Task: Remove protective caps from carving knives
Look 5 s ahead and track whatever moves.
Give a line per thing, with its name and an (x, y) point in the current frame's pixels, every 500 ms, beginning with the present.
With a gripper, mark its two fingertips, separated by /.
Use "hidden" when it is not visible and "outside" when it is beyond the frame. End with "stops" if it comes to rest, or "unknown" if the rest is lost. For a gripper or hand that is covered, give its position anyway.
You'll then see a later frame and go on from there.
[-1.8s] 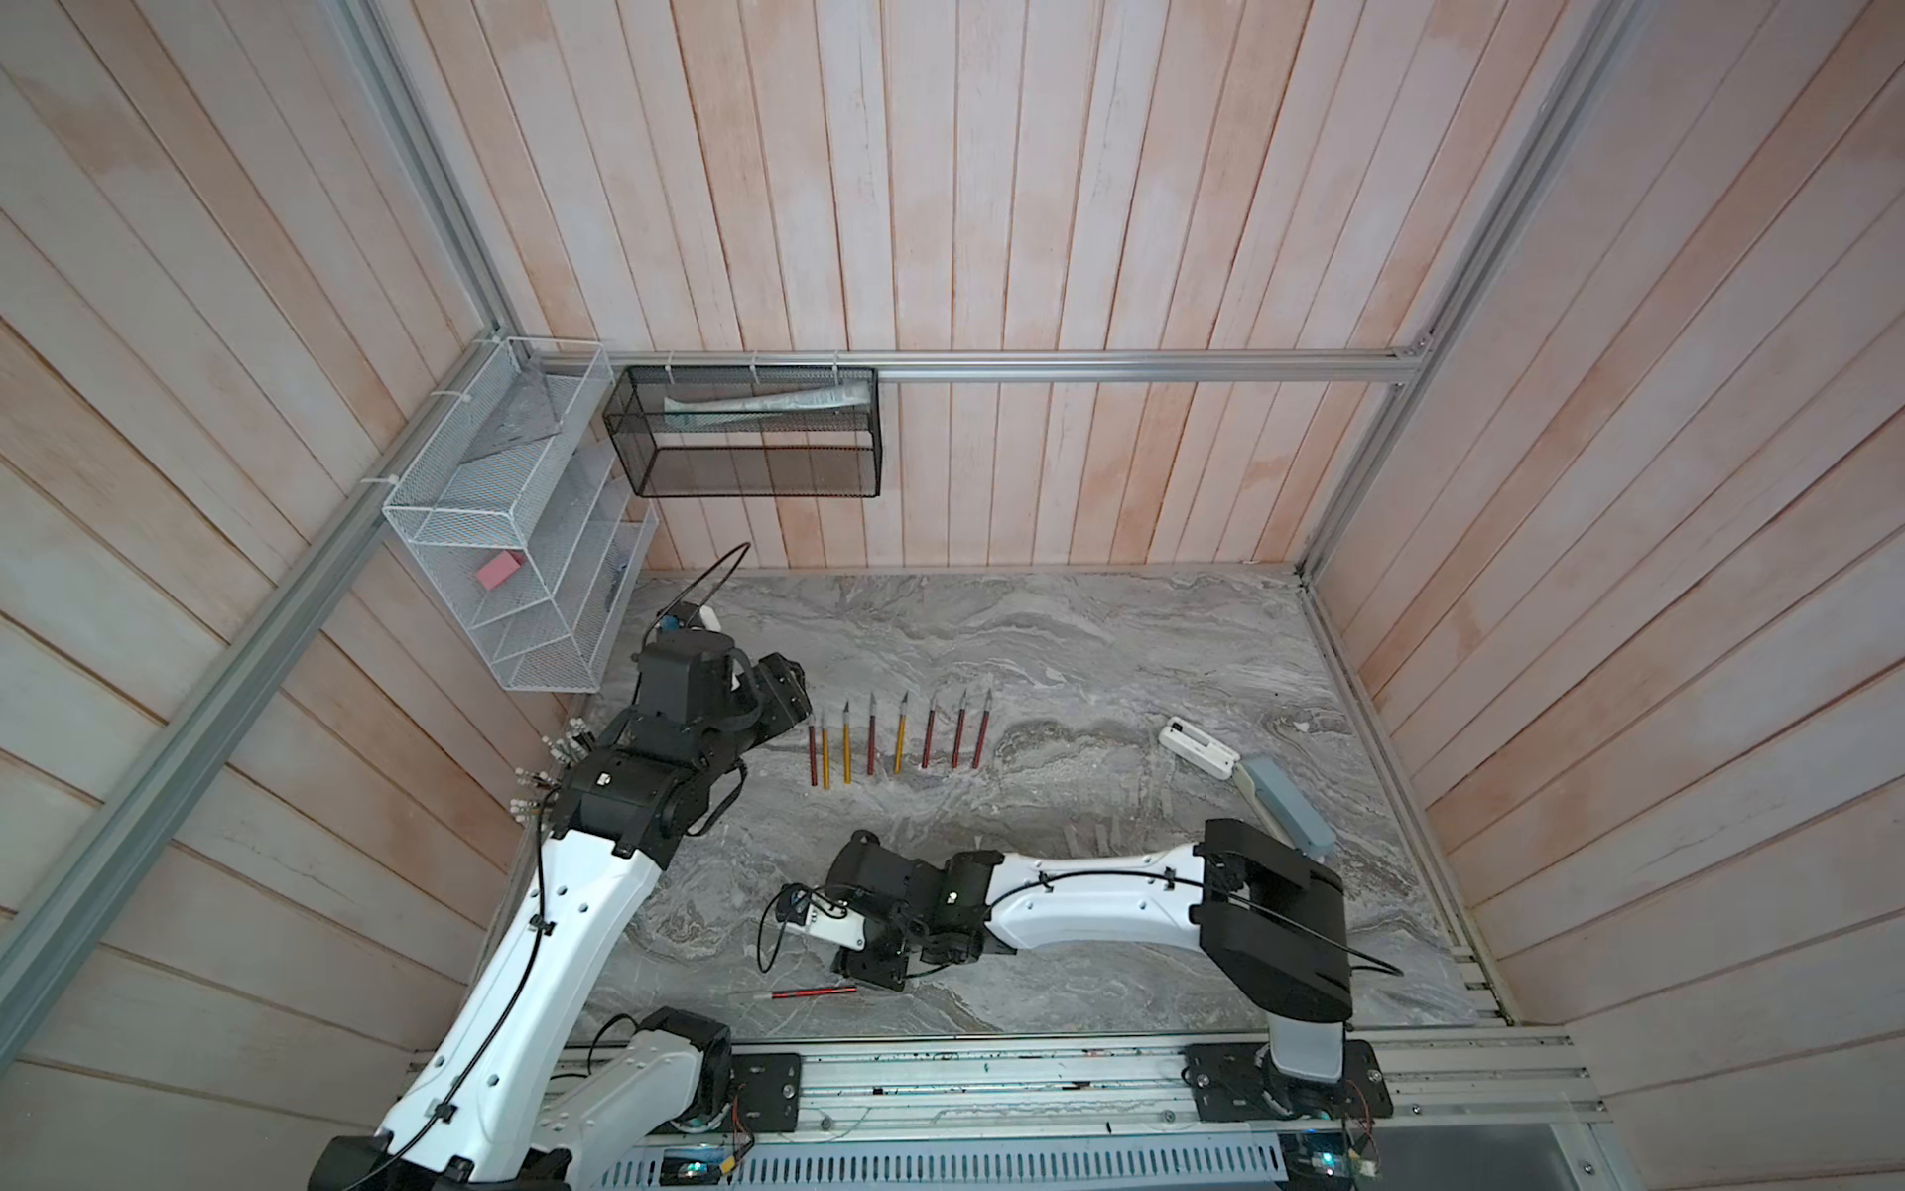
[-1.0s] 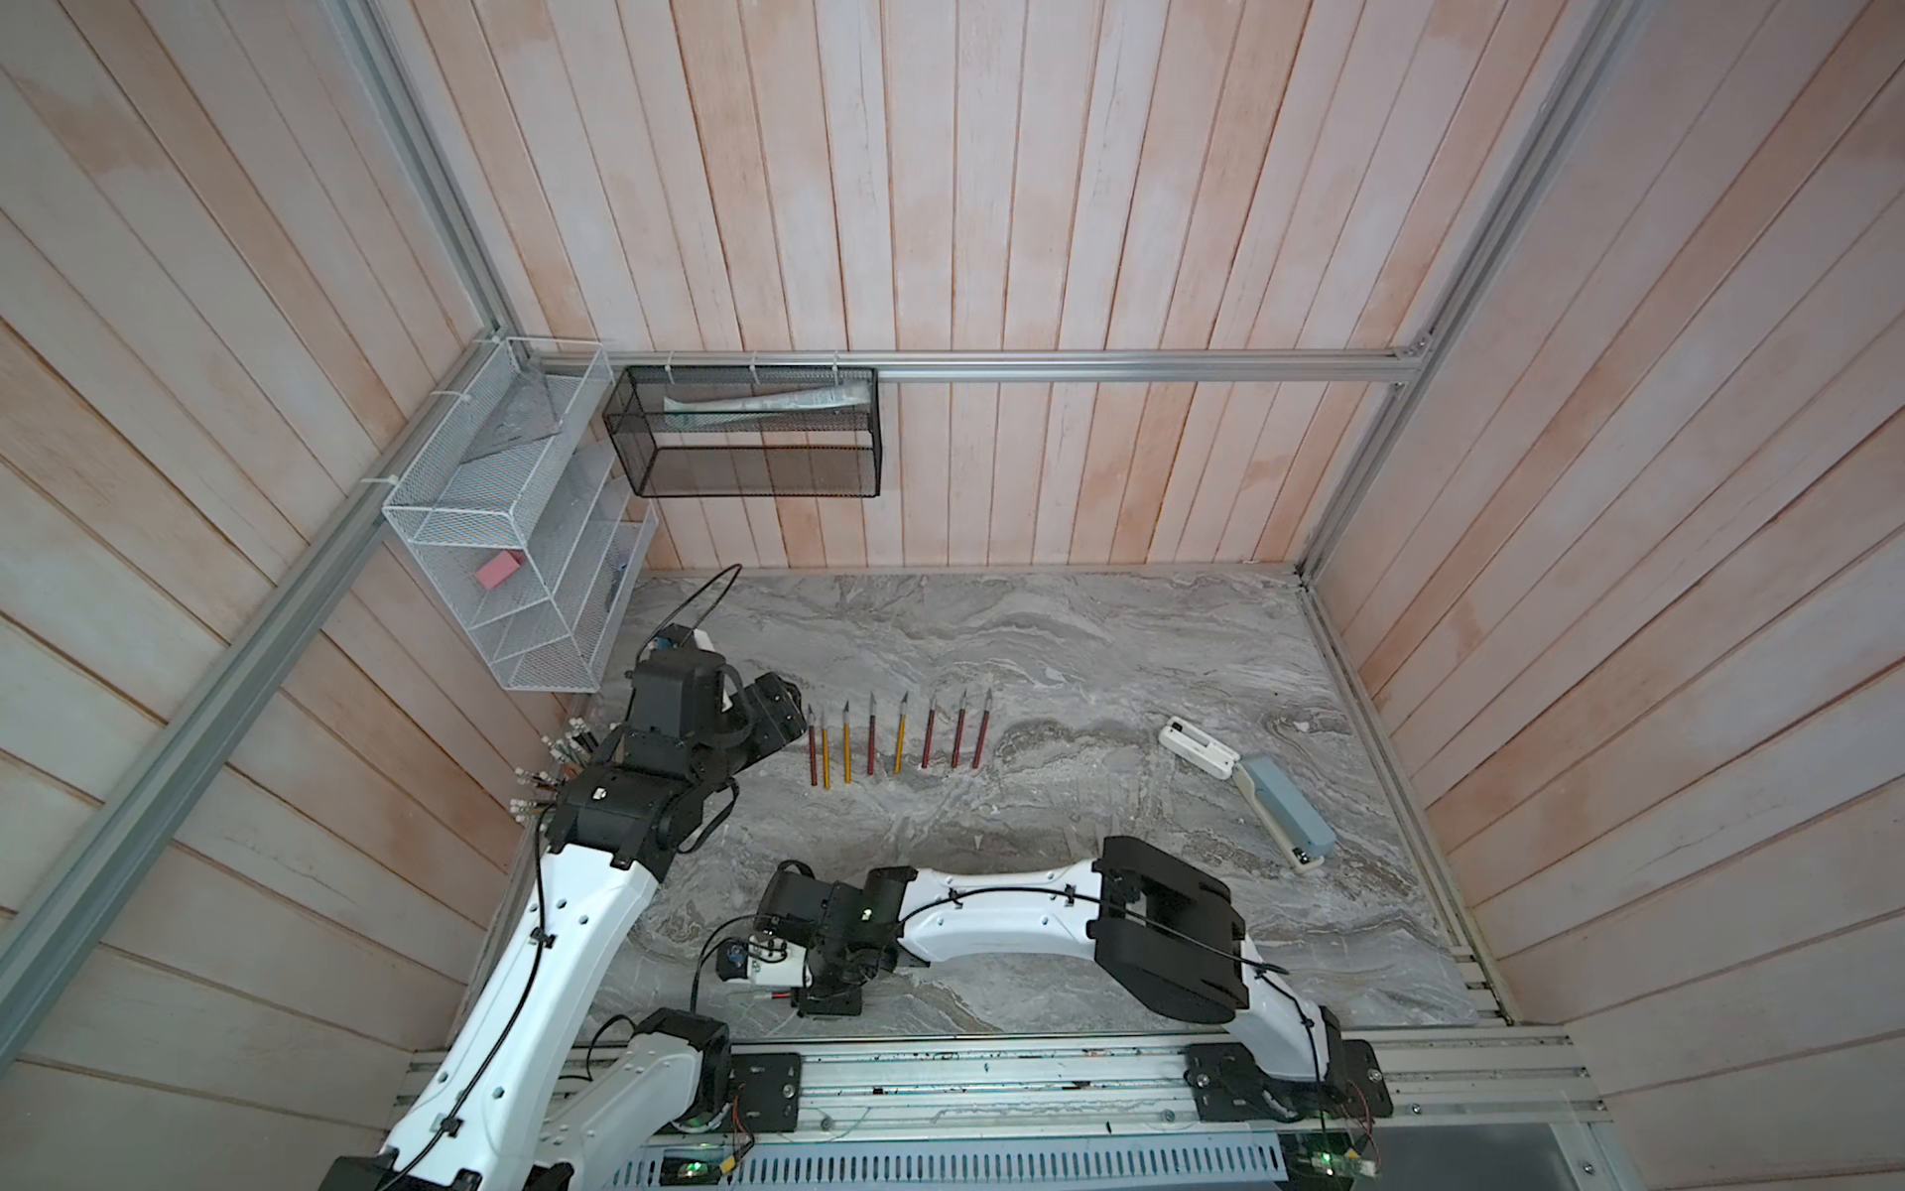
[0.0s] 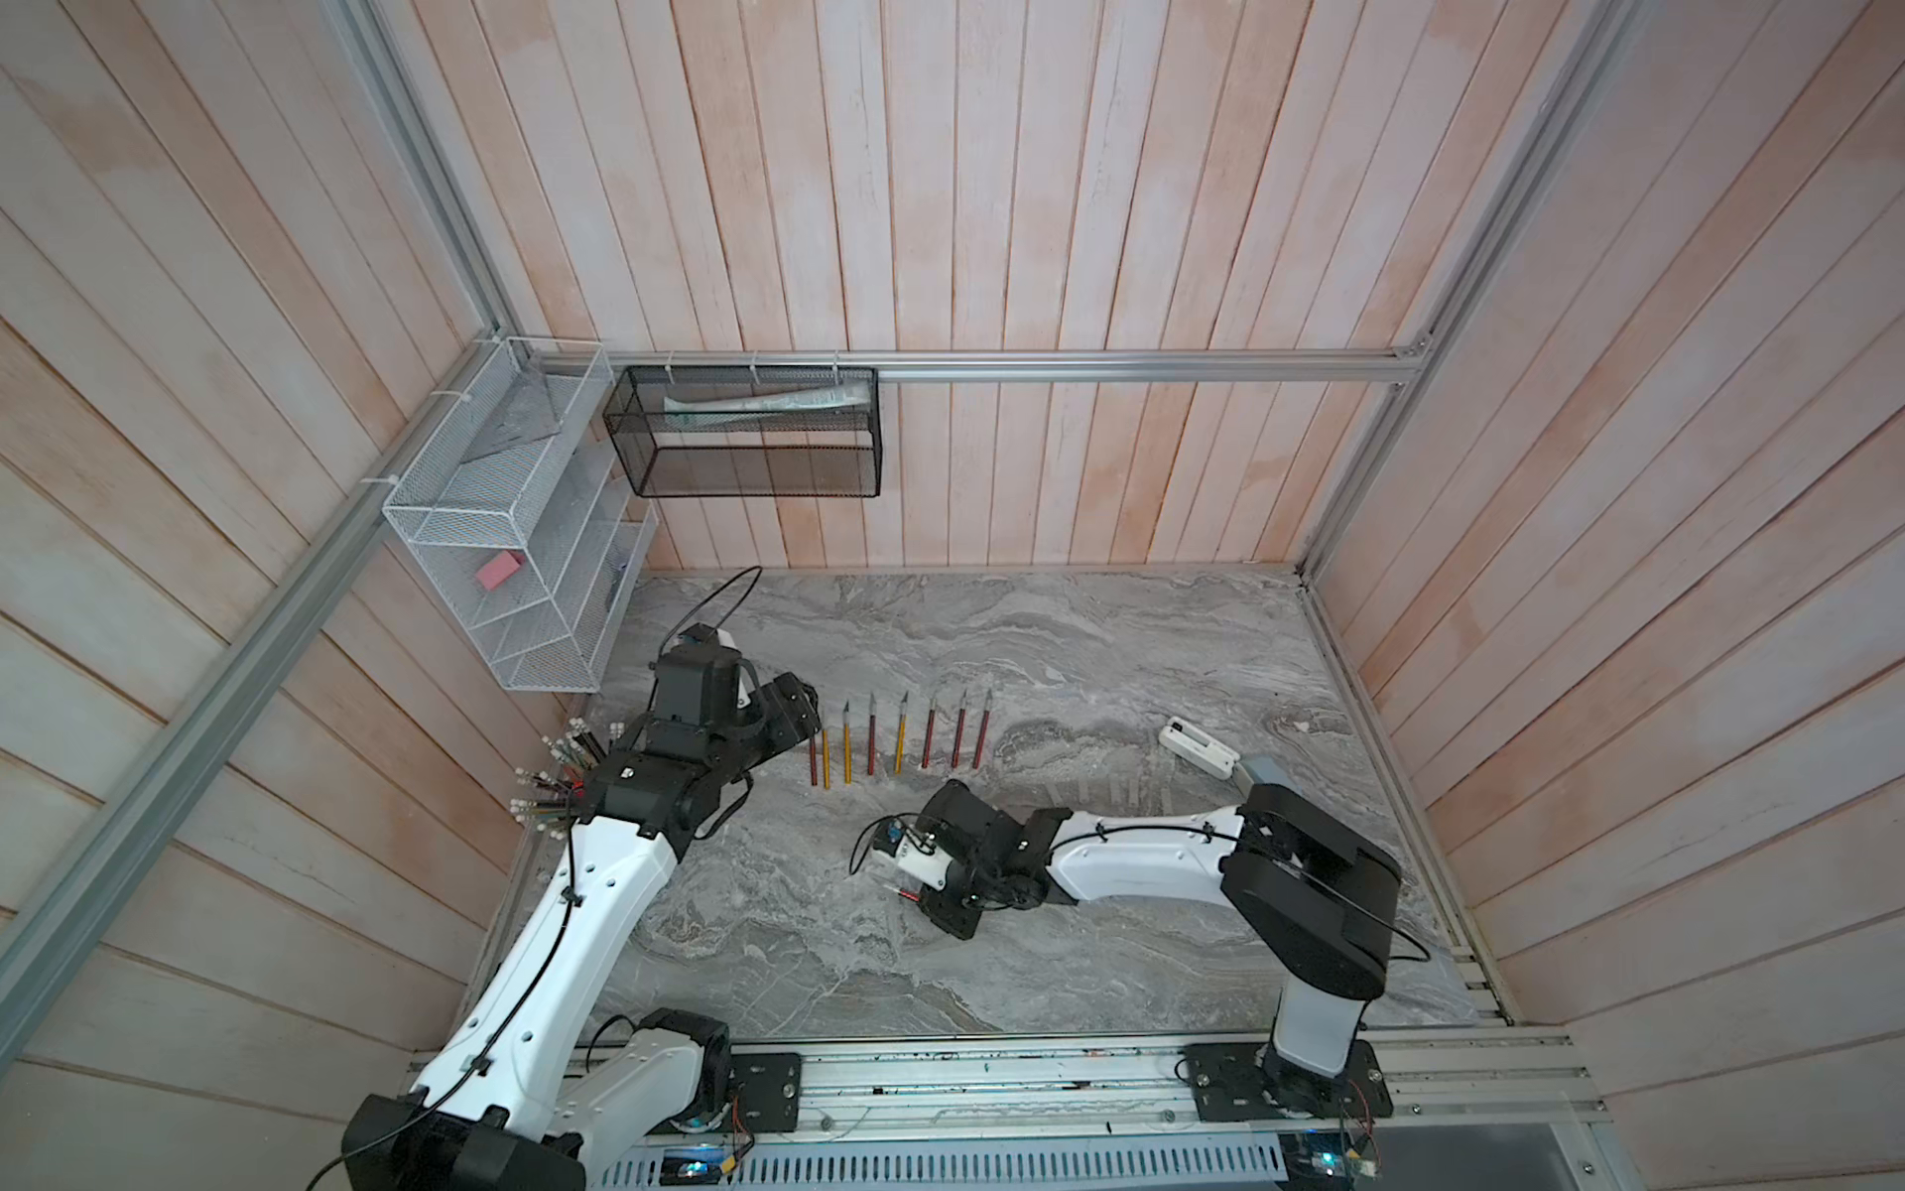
red carving knife: (932, 908) (963, 806) (994, 733) (994, 735) (1000, 727) (1000, 715) (998, 712) (997, 712) (995, 718) stops
translucent protective cap: (887, 887) (934, 765) (980, 679) (982, 679) (991, 673) (1006, 661) (1004, 659) (1000, 658) (998, 664) (1000, 655) (1004, 636)
robot's left gripper: (759, 725)/(815, 695) (825, 734)/(861, 718) (934, 750)/(963, 750) (990, 754)/(1010, 757) (1004, 754)/(1016, 756) (1006, 756)/(1012, 757) (1005, 753)/(1010, 754) (1003, 752)/(1008, 753) (1001, 757)/(1005, 758) (1002, 759)/(1006, 760) (1001, 741)/(1006, 741)
robot's right gripper: (920, 905)/(922, 901) (959, 801)/(961, 799) (993, 729)/(994, 728) (992, 731)/(993, 731) (998, 726)/(999, 727) (1000, 722)/(1001, 722) (1012, 711)/(1018, 714) (1004, 653)/(1014, 654) (998, 658)/(1004, 660) (993, 665)/(995, 665) (987, 643)/(990, 644)

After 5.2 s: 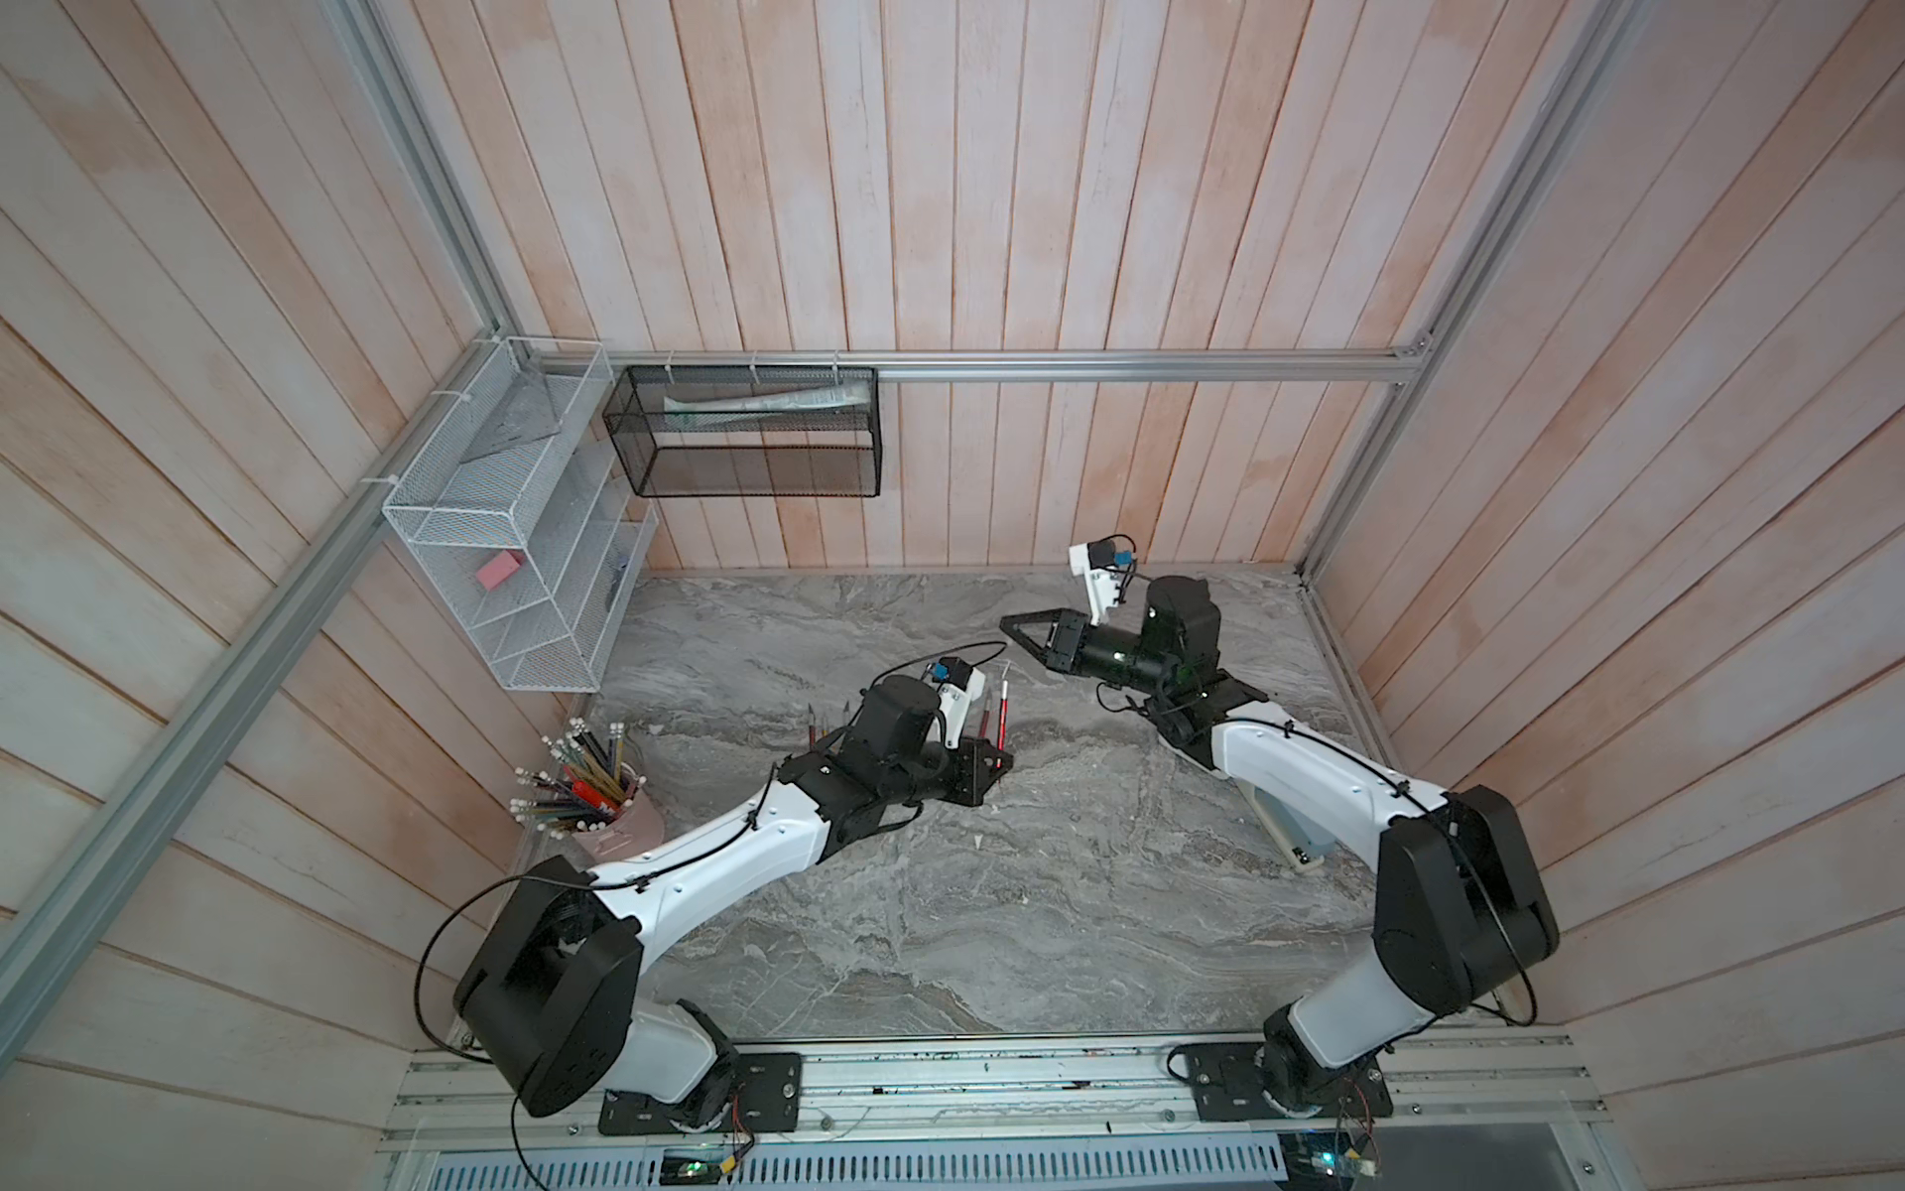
robot's right gripper: (1002, 623)/(1005, 624) (1037, 615)/(1042, 616) (1080, 733)/(1087, 733) (1102, 786)/(1110, 786) (1101, 798)/(1109, 798) (1096, 793)/(1110, 793) (1100, 763)/(1116, 764) (1135, 762)/(1150, 764) stops

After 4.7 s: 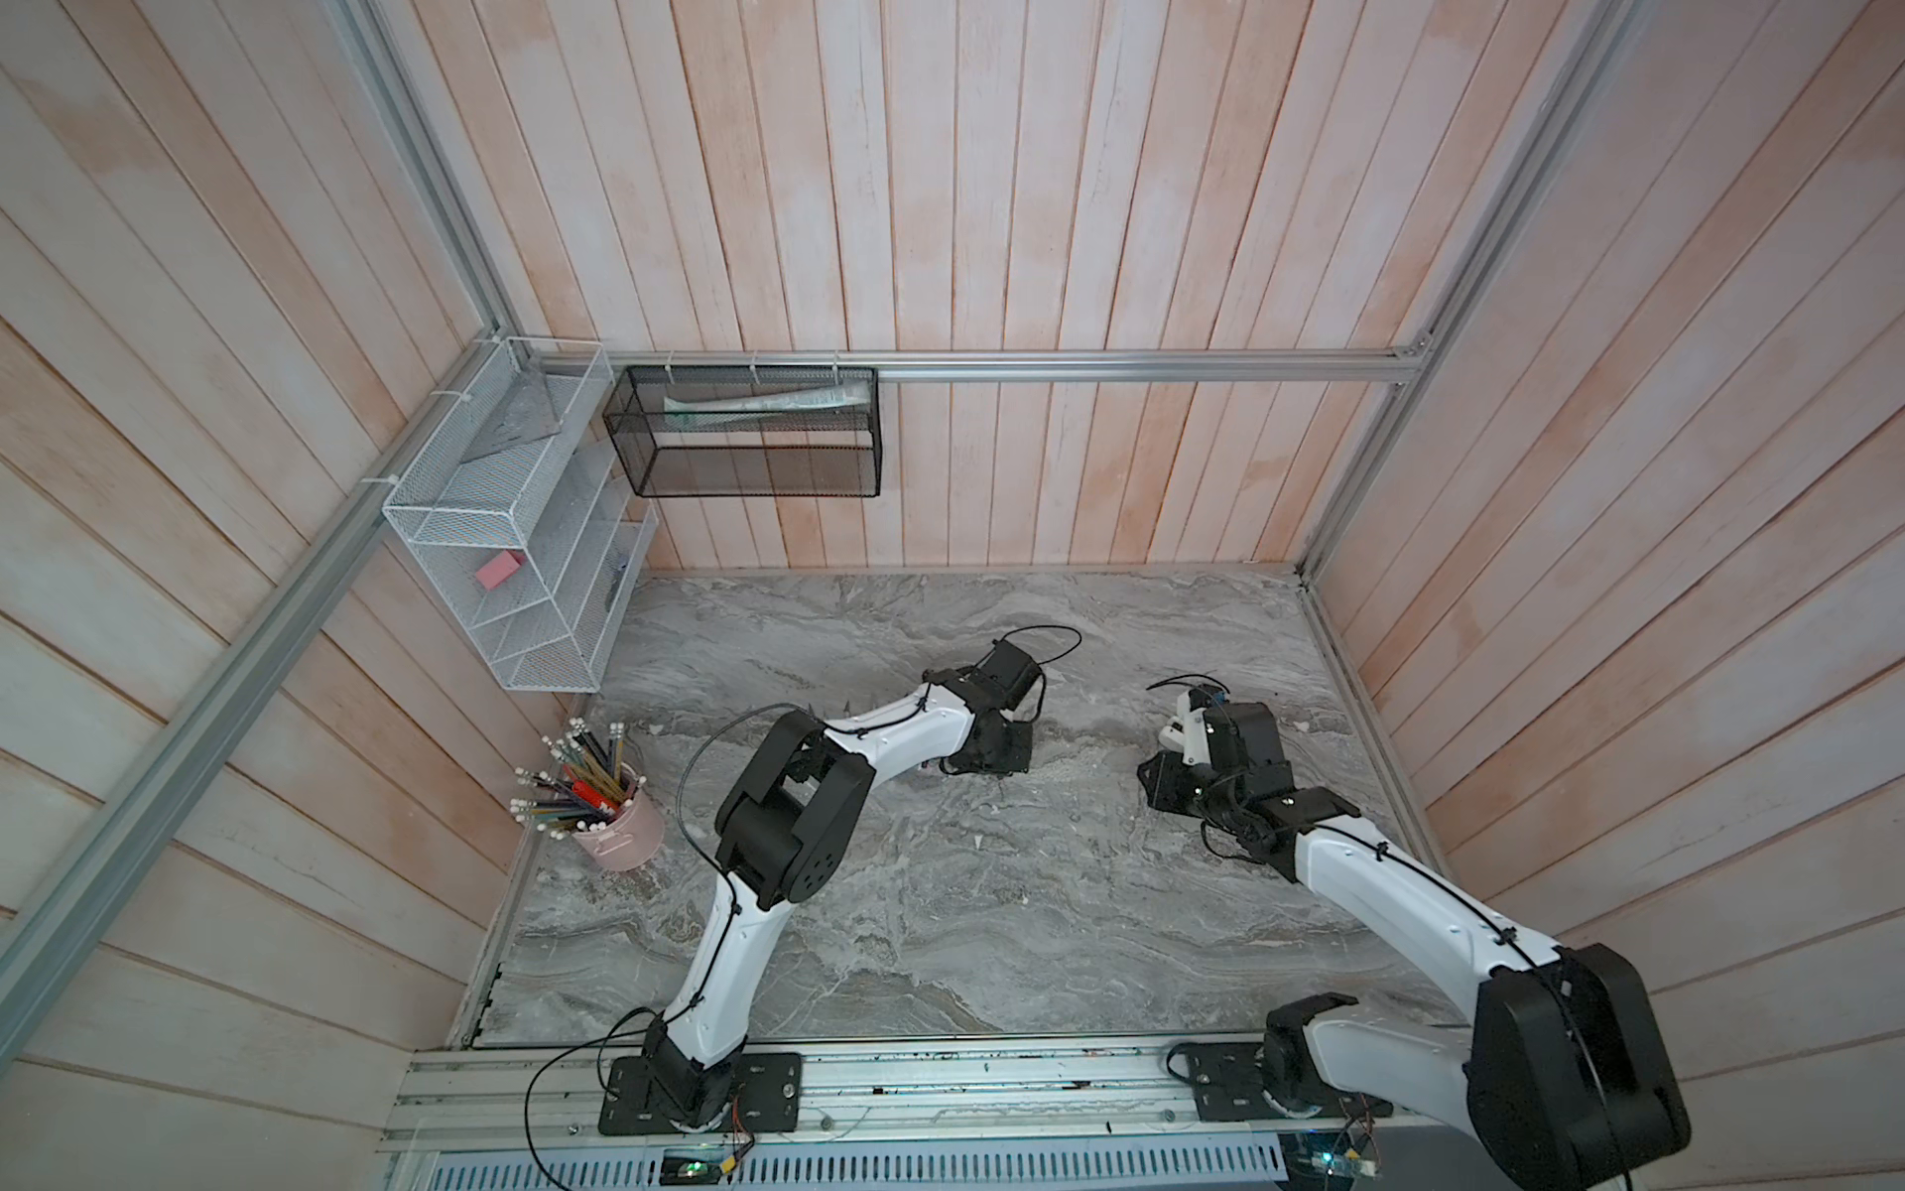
robot's left gripper: (1002, 763)/(1010, 764) (1005, 762)/(1011, 763) (1003, 761)/(1015, 762) (997, 759)/(1011, 760) (1007, 725)/(1023, 726) (962, 704)/(1025, 709) (846, 690)/(927, 691) (778, 716)/(855, 713) (765, 731)/(845, 743) (697, 754)/(776, 746) (680, 734)/(756, 722)
robot's right gripper: (1140, 770)/(1155, 773) (1142, 773)/(1157, 776) (1142, 771)/(1161, 775) (1141, 771)/(1162, 775) (1140, 771)/(1162, 776) (1121, 762)/(1181, 775) (1166, 708)/(1235, 724) (1224, 705)/(1302, 726) (1256, 722)/(1338, 746) (1269, 725)/(1348, 751) (1264, 745)/(1340, 772)

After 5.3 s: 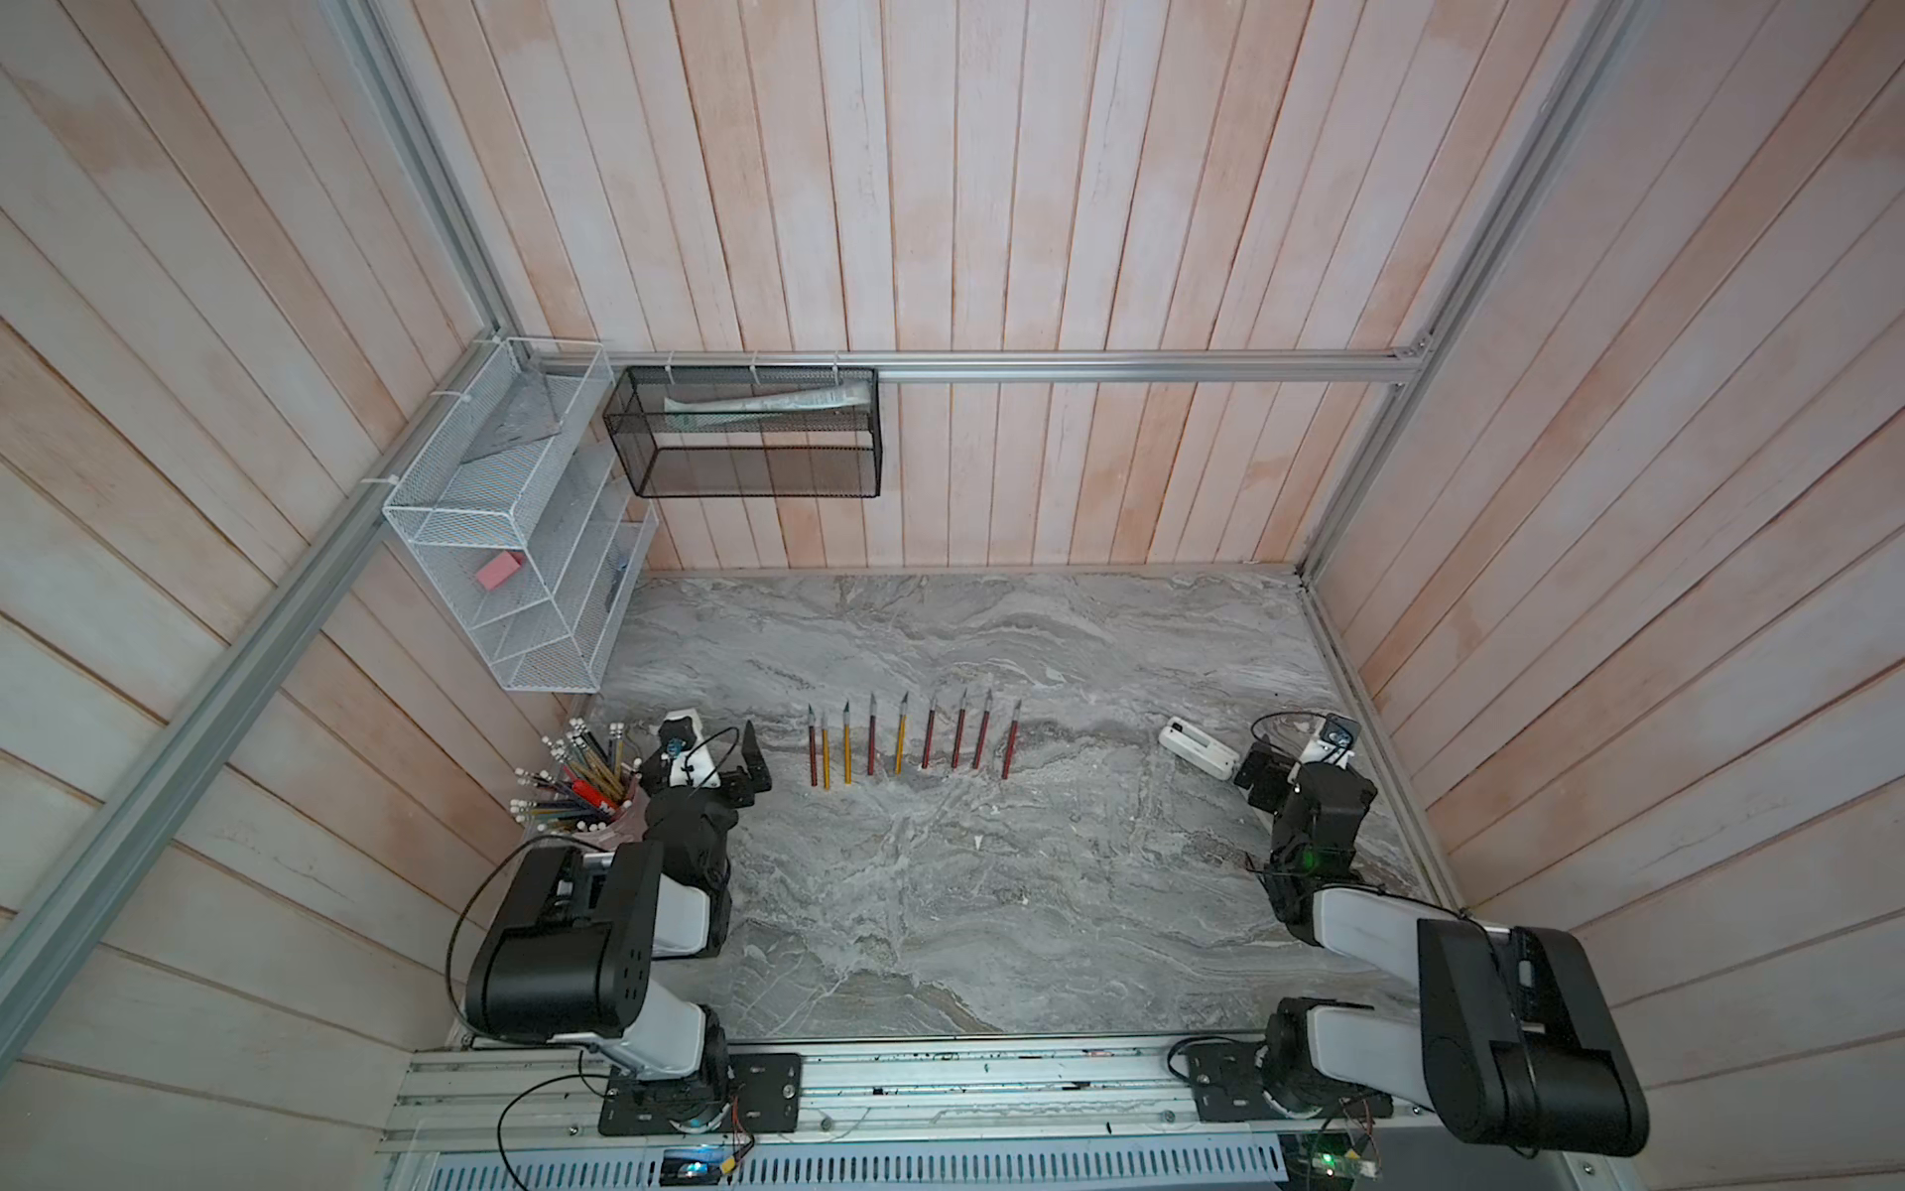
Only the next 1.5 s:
robot's right gripper: (1266, 738)/(1342, 766) (1291, 725)/(1361, 760) (1209, 727)/(1277, 728) (1207, 723)/(1275, 720)

